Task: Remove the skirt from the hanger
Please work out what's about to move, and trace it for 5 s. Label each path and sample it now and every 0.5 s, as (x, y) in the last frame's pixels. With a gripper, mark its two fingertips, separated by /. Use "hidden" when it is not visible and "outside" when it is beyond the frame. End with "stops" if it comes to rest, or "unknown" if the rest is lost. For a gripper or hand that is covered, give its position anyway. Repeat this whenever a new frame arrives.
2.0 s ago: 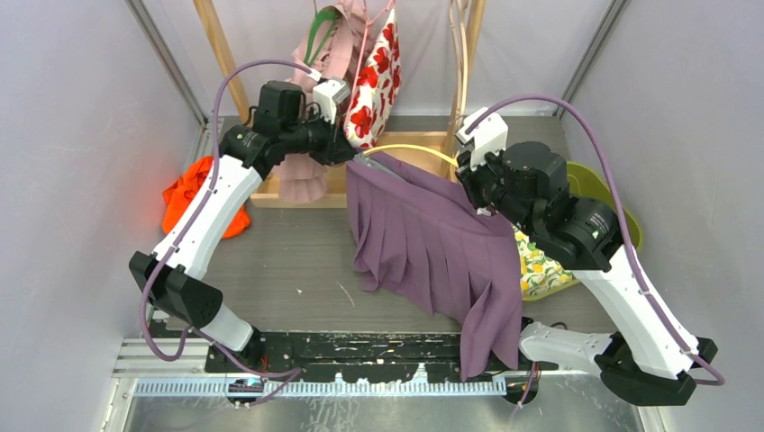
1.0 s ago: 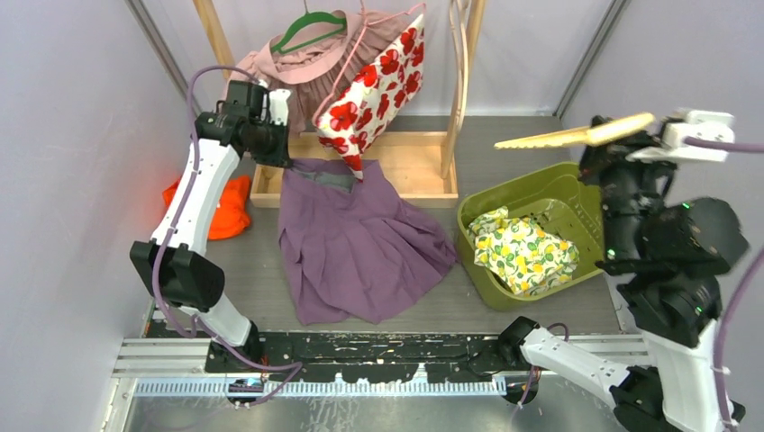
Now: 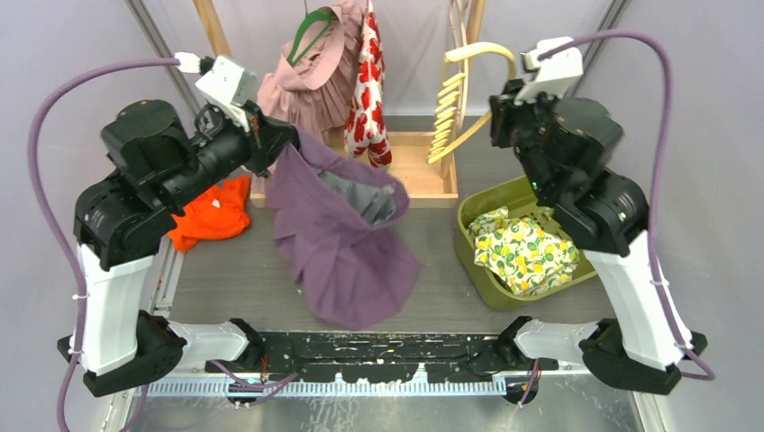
purple pleated skirt: (341, 230) (332, 241) (333, 241) (335, 241) (337, 241) (325, 243) (332, 243) (335, 240) (338, 237) (368, 241) (363, 243)
yellow wavy hanger: (469, 98) (428, 119) (432, 134) (437, 149) (442, 164) (439, 184) (437, 210) (448, 209) (459, 207) (473, 200) (468, 202)
robot's left gripper: (298, 125)/(299, 125) (306, 135)/(307, 135) (306, 133)/(306, 134) (308, 128)/(309, 128) (304, 132)/(305, 132) (290, 135)/(291, 135) (300, 136)/(301, 136) (303, 134)/(304, 135) (316, 120)/(316, 121) (355, 130)/(356, 131) (365, 130)/(366, 130)
robot's right gripper: (492, 97)/(497, 96) (443, 115)/(447, 113) (474, 121)/(479, 120) (508, 159)/(512, 158) (512, 174)/(516, 173) (508, 192)/(512, 191) (498, 212)/(510, 206) (497, 207)/(514, 200) (491, 181)/(503, 177) (427, 179)/(438, 171) (383, 184)/(394, 172)

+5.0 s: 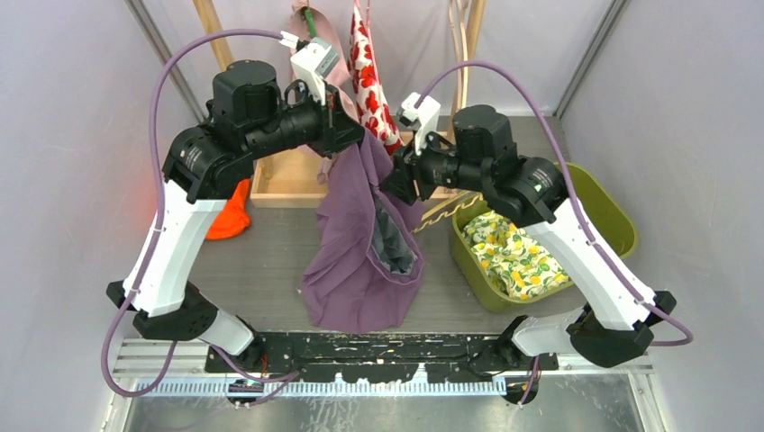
purple pleated skirt: (363, 243) (364, 245) (366, 247) (367, 248) (371, 248) (406, 217) (447, 216) (486, 221) (527, 228) (569, 252) (543, 244)
yellow wavy hanger: (468, 202) (467, 202) (466, 203) (465, 203) (463, 205) (455, 208) stops
robot's left gripper: (366, 130)/(367, 131) (372, 132)/(373, 133) (375, 135)/(376, 136) (374, 134)/(375, 135) (309, 164)/(319, 169) (308, 173)/(318, 177) (324, 169)/(332, 172) (334, 168)/(342, 172) (329, 167)/(336, 171) (340, 167)/(347, 171) (341, 168)/(347, 171)
robot's right gripper: (380, 186)/(390, 173) (365, 192)/(376, 175) (368, 180)/(381, 164) (357, 180)/(361, 176) (374, 180)/(375, 179) (444, 125)/(446, 124) (718, 111)/(721, 112) (652, 113)/(655, 114) (586, 166)/(588, 167) (649, 216)/(651, 217) (581, 199)/(583, 199)

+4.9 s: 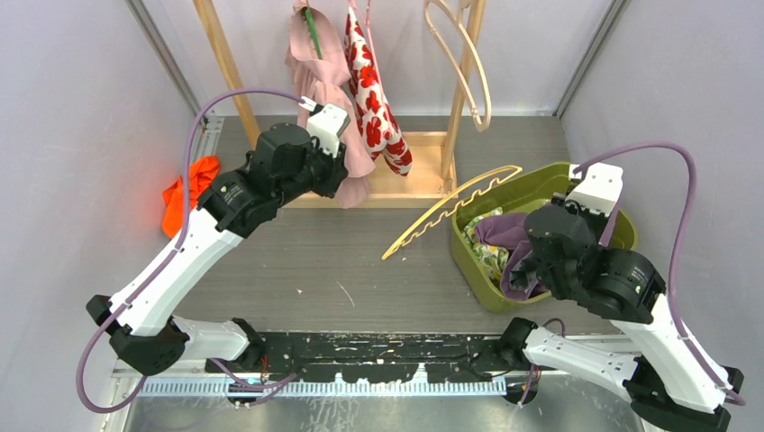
yellow wavy hanger: (451, 209) (451, 209) (451, 209) (451, 209) (451, 209) (451, 209) (450, 207) (454, 209) (463, 213) (456, 219) (467, 187)
robot's left gripper: (341, 168)/(347, 171) (341, 168)/(347, 171) (341, 168)/(347, 172) (339, 169)/(346, 172) (352, 174)/(360, 178) (353, 182)/(360, 186) (351, 182)/(359, 187) (350, 181)/(357, 186) (353, 175)/(360, 179) stops
robot's right gripper: (582, 199)/(584, 199) (567, 196)/(591, 200) (554, 181)/(602, 185) (494, 159)/(533, 148) (514, 163)/(541, 162) (502, 171)/(525, 172) (506, 172)/(520, 173) (502, 168)/(510, 168) (505, 171)/(511, 171) (503, 173)/(508, 172) (511, 129)/(517, 127)

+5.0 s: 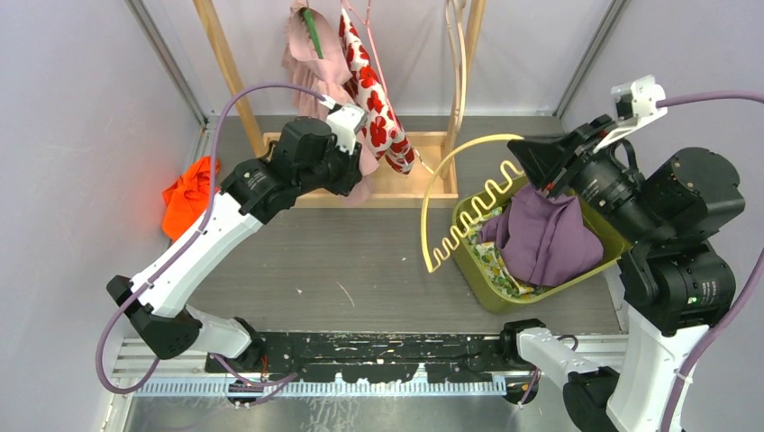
yellow wavy hanger: (467, 192) (463, 96) (472, 62) (478, 41) (469, 39) (471, 30) (464, 28) (450, 37) (435, 46) (427, 55) (426, 61)
robot's left gripper: (355, 172)/(361, 175) (344, 169)/(350, 173) (331, 172)/(337, 175) (331, 172)/(337, 176) (325, 172)/(333, 175) (323, 172)/(330, 175) (324, 170)/(331, 174) (321, 169)/(329, 174) (328, 176)/(335, 180) (330, 179)/(337, 183) (319, 162)/(334, 170)
robot's right gripper: (510, 136)/(516, 134) (519, 32)/(526, 31) outside outside outside outside outside outside outside (467, 3)/outside (379, 84)/(401, 75)

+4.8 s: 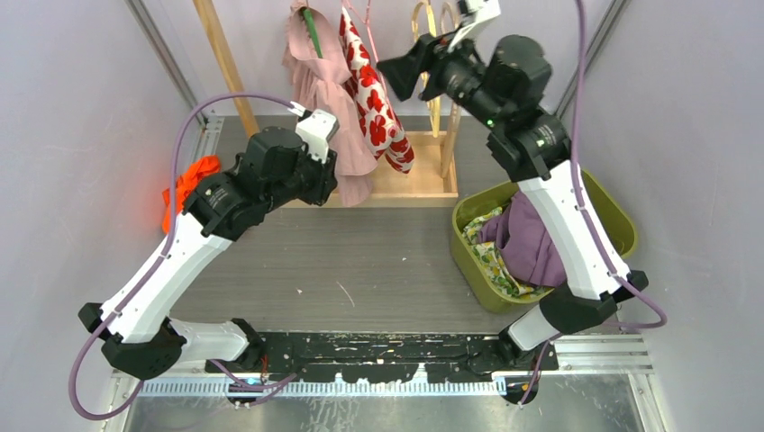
red floral garment on pink hanger: (376, 98) (376, 98) (376, 98) (373, 94) (370, 93) (355, 95) (340, 95) (354, 99) (347, 96) (341, 93) (340, 97)
pink garment on green hanger: (330, 105) (330, 105) (330, 105) (329, 104) (327, 104) (317, 104) (307, 106) (312, 108) (308, 99) (305, 89) (302, 87)
robot's left gripper: (326, 177)/(336, 182) (320, 111)/(347, 123) (382, 85)/(401, 91) (380, 35)/(399, 36) (372, 30)/(393, 33) (341, 11)/(365, 14) (360, 20)/(361, 20) (345, 13)/(347, 13) (325, 32)/(362, 40) (330, 34)/(368, 44) (346, 31)/(377, 40)
robot's right gripper: (381, 62)/(409, 52) (408, 107)/(427, 100) (436, 121)/(455, 114) (444, 127)/(464, 119) (457, 129)/(480, 121) (453, 131)/(475, 122) (455, 142)/(477, 135) (453, 149)/(477, 141) (456, 151)/(485, 141) (460, 149)/(490, 139) (463, 145)/(494, 136)

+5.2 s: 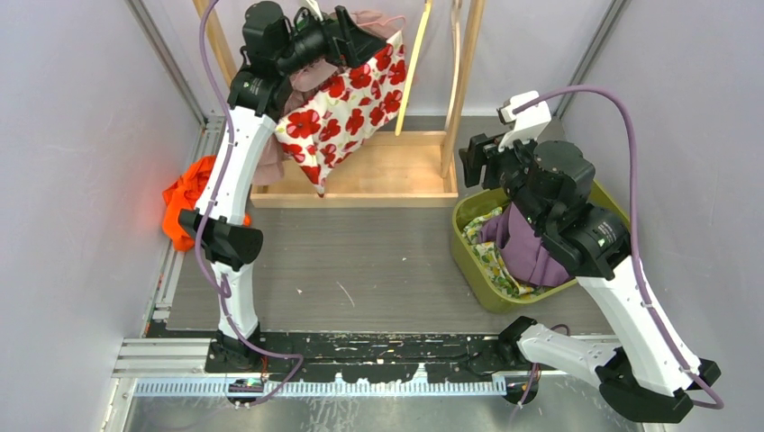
pink garment on green hanger: (303, 91) (303, 91) (295, 99) (300, 108) (298, 105) (304, 108) (304, 102) (306, 104) (305, 105) (298, 103) (296, 103)
robot's left gripper: (360, 33)/(384, 40) (366, 57)/(385, 59) (337, 39)/(359, 47) (341, 55)/(367, 55) (334, 49)/(362, 51) (325, 39)/(357, 43) (340, 37)/(371, 44) (333, 19)/(361, 24) (343, 25)/(344, 25) (330, 4)/(331, 4) (330, 56)/(332, 56)
robot's right gripper: (461, 149)/(492, 140) (464, 152)/(495, 142) (459, 153)/(489, 143) (462, 154)/(493, 144) (459, 153)/(489, 143) (457, 152)/(487, 142) (462, 152)/(492, 142) (455, 150)/(486, 140) (456, 150)/(487, 140) (456, 155)/(486, 144) (453, 157)/(479, 147)

